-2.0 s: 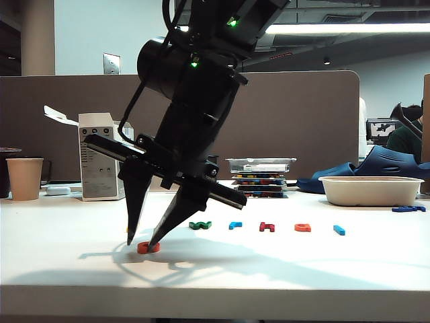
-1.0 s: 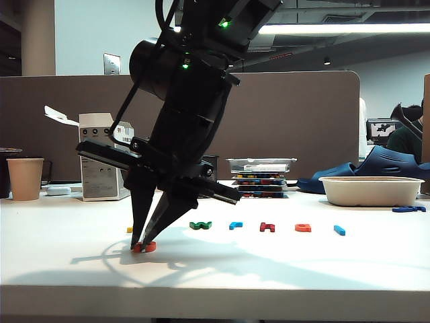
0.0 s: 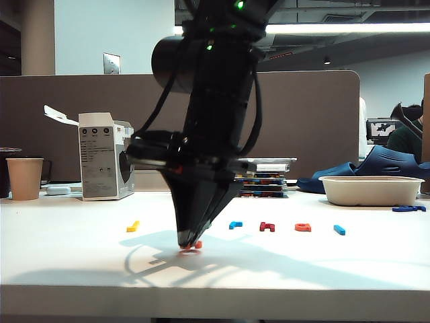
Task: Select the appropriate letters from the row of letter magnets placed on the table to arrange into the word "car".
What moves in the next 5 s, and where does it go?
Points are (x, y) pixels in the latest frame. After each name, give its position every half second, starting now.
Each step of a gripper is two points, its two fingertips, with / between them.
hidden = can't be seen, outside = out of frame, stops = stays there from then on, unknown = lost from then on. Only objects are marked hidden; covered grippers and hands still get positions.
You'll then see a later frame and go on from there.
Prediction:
orange letter c magnet: (191, 245) (186, 220) (165, 211) (150, 224) (147, 251) (152, 254) (154, 257) (154, 256) (157, 254) stops
robot's right gripper: (185, 243)/(186, 242) (195, 210)/(196, 210) (157, 195)/(158, 194) (144, 229)/(144, 229) (147, 247)/(147, 247) (152, 251)/(151, 251) (157, 251)/(157, 251) (161, 256)/(161, 256) (183, 247)/(183, 247) (191, 233)/(191, 232) (188, 167)/(188, 167)

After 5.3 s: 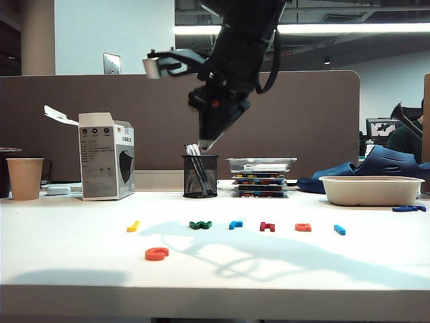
robot's right gripper: (204, 146)/(204, 146) (214, 144)/(214, 144) (184, 147)/(195, 149) (137, 199)/(192, 207) (124, 233)/(179, 241) (130, 239)/(179, 250) (131, 246)/(172, 255) (128, 251)/(173, 260) (132, 250)/(176, 258) (145, 250)/(181, 256) (145, 250)/(180, 256)

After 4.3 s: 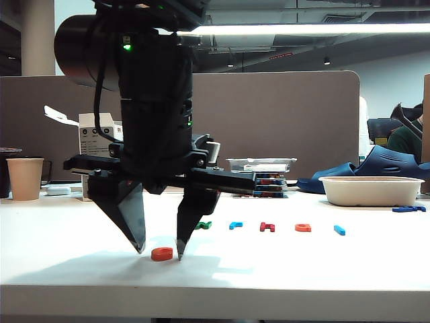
orange letter c magnet: (162, 254) (162, 254) (162, 254) (160, 254) (159, 254) (159, 254) (159, 254) (179, 248) (195, 212) (211, 175) (207, 168)
robot's right gripper: (146, 250)/(183, 256) (145, 250)/(180, 256) (143, 252)/(179, 257) (135, 259)/(170, 263) (148, 263)/(170, 264) (152, 262)/(169, 263) (156, 258)/(172, 259) (177, 245)/(191, 246) (205, 211)/(218, 211) (207, 171)/(220, 172) (211, 143)/(223, 144)

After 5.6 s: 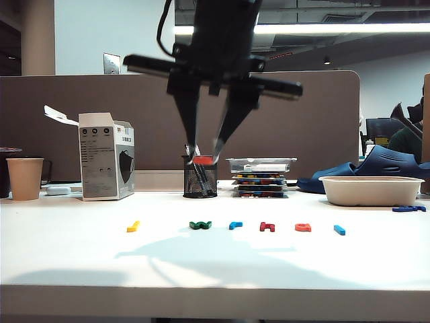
orange letter c magnet: (203, 160) (185, 213) (167, 247) (162, 252) stops
robot's right gripper: (199, 153)/(211, 155) (179, 209)/(191, 210) (162, 240)/(175, 242) (158, 247)/(171, 248) (145, 245)/(180, 250) (154, 236)/(191, 240) (187, 185)/(218, 188) (260, 191)/(290, 189) (286, 205)/(315, 204) (289, 211)/(317, 211) (282, 217)/(310, 218)

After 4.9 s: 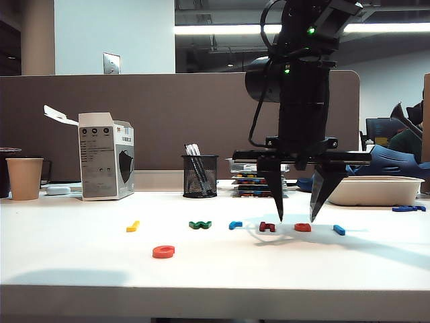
orange letter a magnet: (303, 227) (303, 227) (303, 227) (303, 227) (304, 227) (303, 223) (300, 207) (269, 208) (238, 210) (222, 234) (216, 246)
robot's right gripper: (283, 218)/(310, 218) (288, 219)/(315, 219) (290, 226)/(318, 226) (291, 227)/(318, 228) (291, 228)/(310, 229) (297, 228)/(305, 228) (296, 205)/(305, 205) (260, 196)/(270, 197) (220, 199)/(231, 200) (224, 235)/(235, 236) (209, 236)/(220, 238)

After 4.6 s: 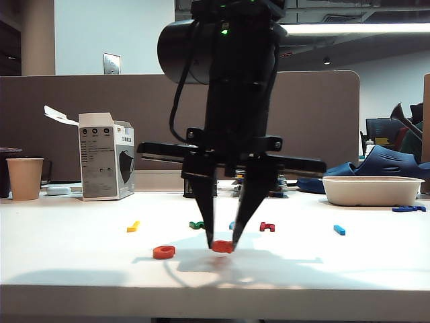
orange letter a magnet: (222, 247) (213, 246) (211, 253) (210, 254) (210, 254) (208, 254) (205, 254) stops
robot's right gripper: (219, 241)/(231, 243) (208, 238)/(220, 240) (205, 250)/(217, 252) (200, 250)/(220, 253) (193, 248)/(222, 253) (185, 236)/(213, 241) (204, 231)/(231, 235) (222, 213)/(248, 217) (223, 194)/(245, 199) (224, 198)/(243, 203) (223, 210)/(240, 216)

